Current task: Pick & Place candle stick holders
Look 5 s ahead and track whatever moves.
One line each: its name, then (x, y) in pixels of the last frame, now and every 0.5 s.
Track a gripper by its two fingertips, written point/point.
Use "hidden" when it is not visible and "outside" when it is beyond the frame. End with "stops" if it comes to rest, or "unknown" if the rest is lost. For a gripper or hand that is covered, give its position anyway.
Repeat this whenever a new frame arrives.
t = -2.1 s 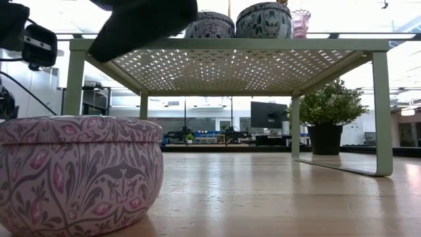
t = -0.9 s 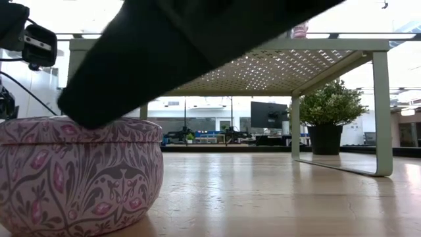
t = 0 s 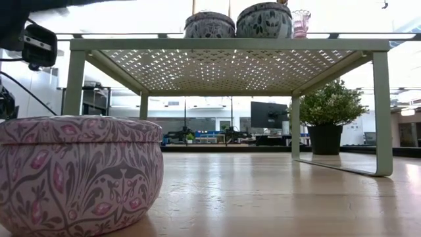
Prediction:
pink patterned candle tin: (78, 177) (85, 177) (89, 176) (90, 176) (100, 174) (117, 172) (153, 78) hidden hidden hidden (363, 1)
robot's right gripper: (24, 46)/(24, 49) outside/(58, 171) outside/(76, 175) (118, 235)/(81, 179) outside/(82, 198) outside/(90, 209) (156, 159)/(124, 137) outside/(213, 49) outside outside/(330, 5) outside/(343, 19)

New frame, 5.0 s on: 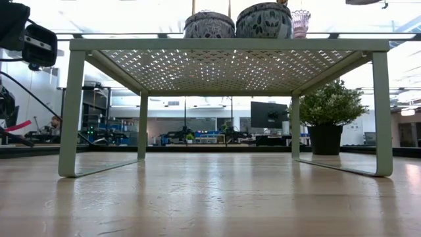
pink patterned candle tin: (363, 1) (351, 9) (340, 17) (330, 24) stops
robot's left gripper: (22, 15)/(19, 14) (22, 16)/(19, 14) (22, 16)/(19, 14) (22, 15)/(19, 14) (22, 15)/(19, 14) (22, 15)/(19, 14) (22, 15)/(19, 14) (48, 9)/(46, 7) (83, 40)/(82, 39) (91, 47)/(91, 46) (96, 53)/(95, 52)
robot's right gripper: outside/(343, 19) (327, 49)/(325, 61) (313, 56)/(316, 69) (300, 54)/(304, 71) (300, 45)/(303, 64) (301, 15)/(303, 42) outside/(311, 1) outside (339, 42)/(339, 42) (354, 43)/(354, 43) (362, 46)/(362, 46)

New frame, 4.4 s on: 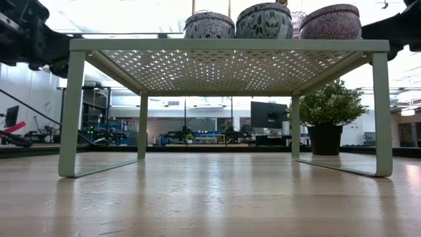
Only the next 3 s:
robot's left gripper: (91, 47)/(90, 46) (94, 51)/(94, 50) (97, 56)/(96, 55) stops
robot's right gripper: (353, 44)/(352, 44) (362, 45)/(362, 45) stops

